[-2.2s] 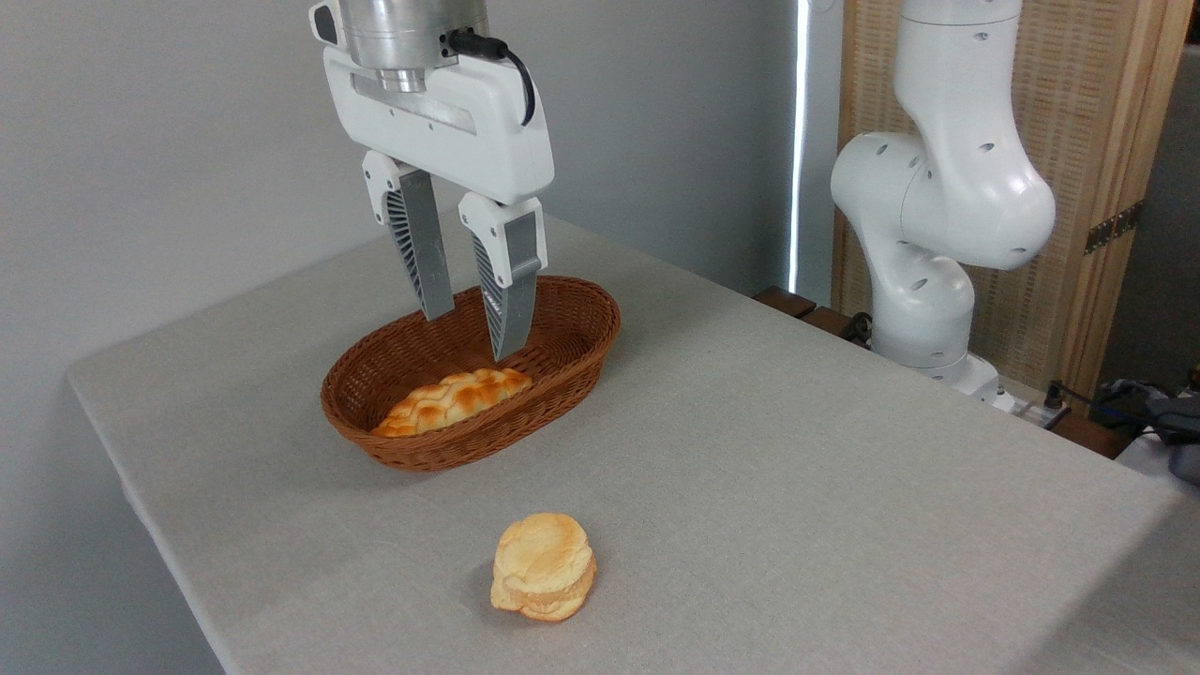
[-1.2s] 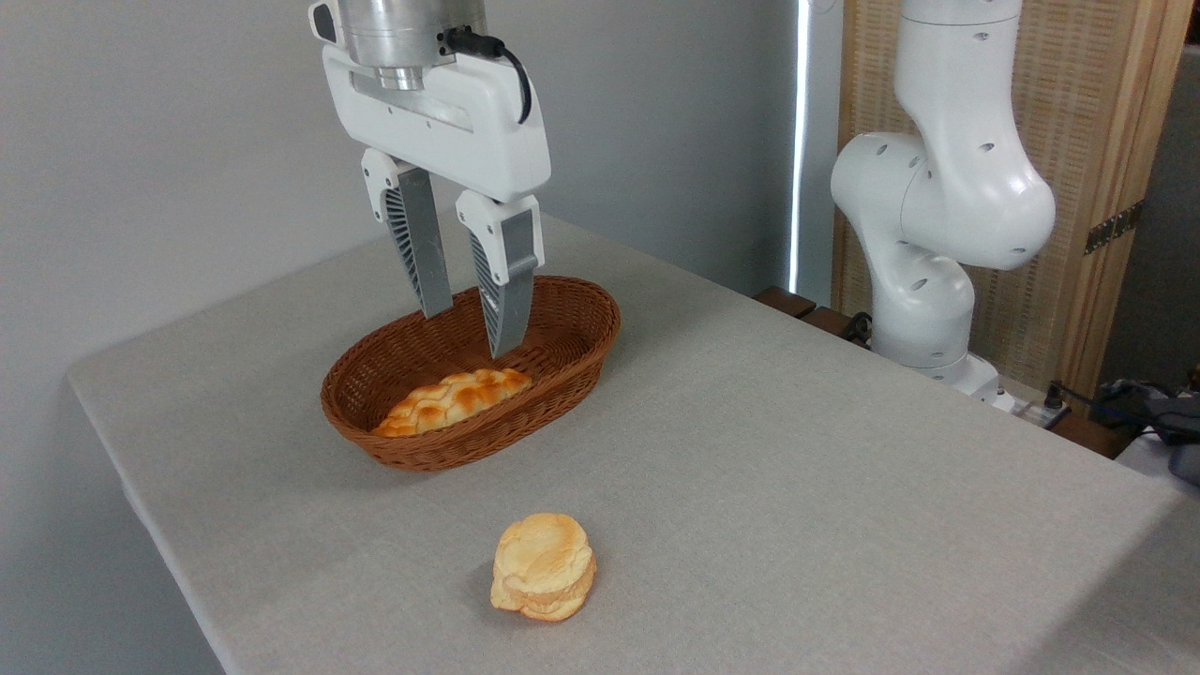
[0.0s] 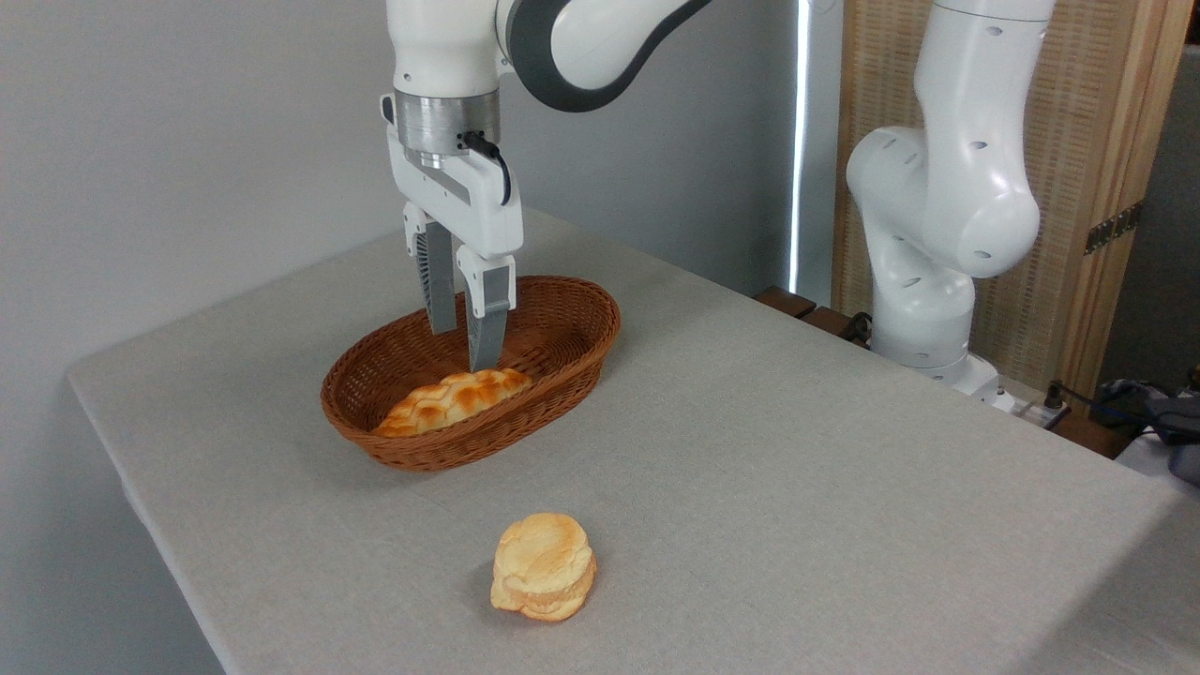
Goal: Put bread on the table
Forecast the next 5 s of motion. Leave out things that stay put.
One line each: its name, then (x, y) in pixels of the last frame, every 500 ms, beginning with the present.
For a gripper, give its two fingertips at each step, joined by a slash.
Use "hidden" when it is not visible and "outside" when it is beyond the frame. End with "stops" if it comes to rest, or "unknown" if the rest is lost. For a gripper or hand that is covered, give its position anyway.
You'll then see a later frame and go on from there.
braided golden bread loaf: (452, 407) (452, 407) (452, 407) (451, 407) (450, 409) (450, 409) (451, 409) (453, 405) (475, 387) (530, 357) (592, 347)
white gripper with grey fingers: (443, 332)/(484, 371) (446, 349)/(484, 385) (449, 367)/(485, 399) (453, 383)/(487, 412) (459, 391)/(491, 415) (462, 393)/(490, 415) (464, 394)/(487, 411) (466, 388)/(486, 404) (489, 366)/(511, 381) (543, 328)/(569, 343) (603, 314)/(634, 329)

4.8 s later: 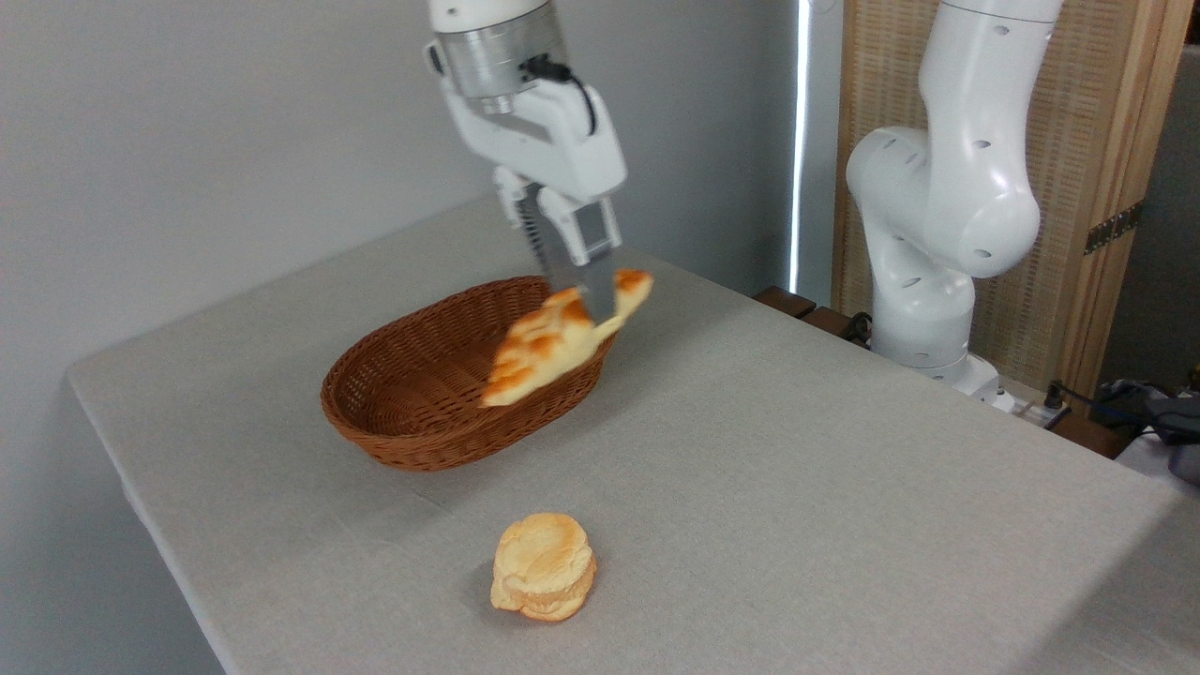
braided golden bread loaf: (563, 339) (636, 359) (682, 371) (693, 404) (714, 486) (718, 502) stops
white gripper with grey fingers: (576, 306)/(604, 321) (645, 327)/(679, 342) (685, 338)/(727, 355) (679, 333)/(733, 356) (671, 326)/(736, 356) (623, 312)/(689, 341) (496, 311)/(561, 339) (462, 306)/(530, 337) (457, 300)/(526, 333) (452, 294)/(521, 330) (461, 294)/(538, 330)

